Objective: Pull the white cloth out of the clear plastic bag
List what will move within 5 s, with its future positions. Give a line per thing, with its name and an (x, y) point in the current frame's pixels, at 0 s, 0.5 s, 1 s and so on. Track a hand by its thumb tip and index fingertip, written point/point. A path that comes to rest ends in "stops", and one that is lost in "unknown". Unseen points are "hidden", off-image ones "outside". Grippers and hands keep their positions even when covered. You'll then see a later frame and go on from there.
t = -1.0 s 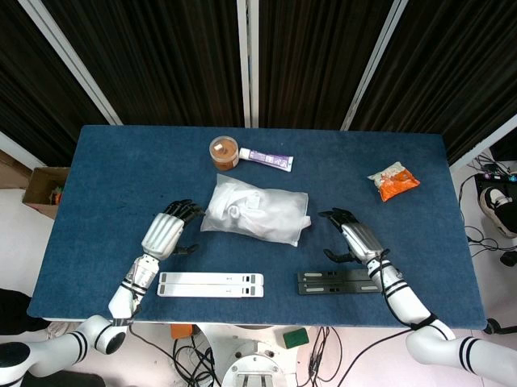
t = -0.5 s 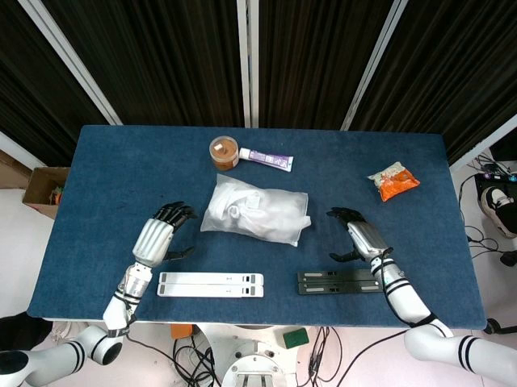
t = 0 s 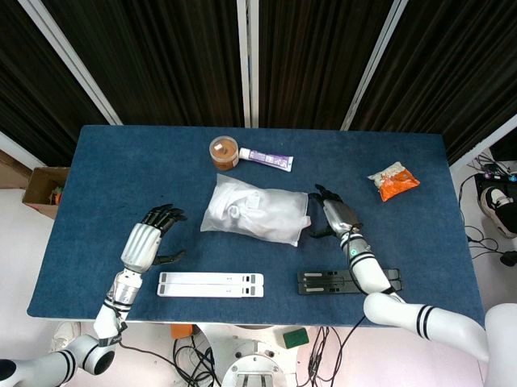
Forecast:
clear plastic bag: (255, 210) (247, 210) (247, 210) (247, 210) (247, 210) (248, 211) (252, 214) (252, 215) (236, 216) (202, 219) (190, 219)
white cloth: (259, 213) (251, 213) (251, 214) (251, 214) (251, 214) (251, 214) (255, 215) (255, 216) (254, 219) (285, 221) (332, 220)
left robot hand: (184, 252)/(187, 219) (183, 252)/(186, 219) (193, 254)/(198, 226) (196, 234)/(193, 211) (199, 234)/(195, 216) (201, 233)/(198, 216) (209, 240)/(207, 218) (211, 236)/(208, 217) (190, 230)/(189, 216) (154, 229)/(151, 217) (140, 234)/(137, 217)
right robot hand: (309, 234)/(309, 195) (291, 234)/(291, 196) (288, 231)/(288, 198) (288, 231)/(288, 198) (288, 231)/(288, 198) (288, 231)/(288, 198) (291, 231)/(290, 198) (291, 231)/(289, 199) (299, 233)/(299, 200) (343, 222)/(350, 193) (384, 213)/(391, 182)

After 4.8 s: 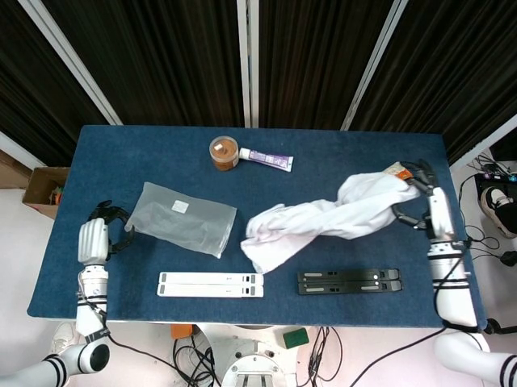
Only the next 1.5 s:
clear plastic bag: (183, 219) (202, 219) (217, 219) (217, 220)
white cloth: (330, 218) (335, 224) (340, 228) (344, 227)
left robot hand: (133, 229)/(130, 219) (151, 242)/(148, 214) (146, 254)/(140, 211) (67, 258)/(54, 214)
right robot hand: (393, 206)/(404, 180) (369, 222)/(373, 187) (362, 234)/(364, 189) (411, 232)/(425, 180)

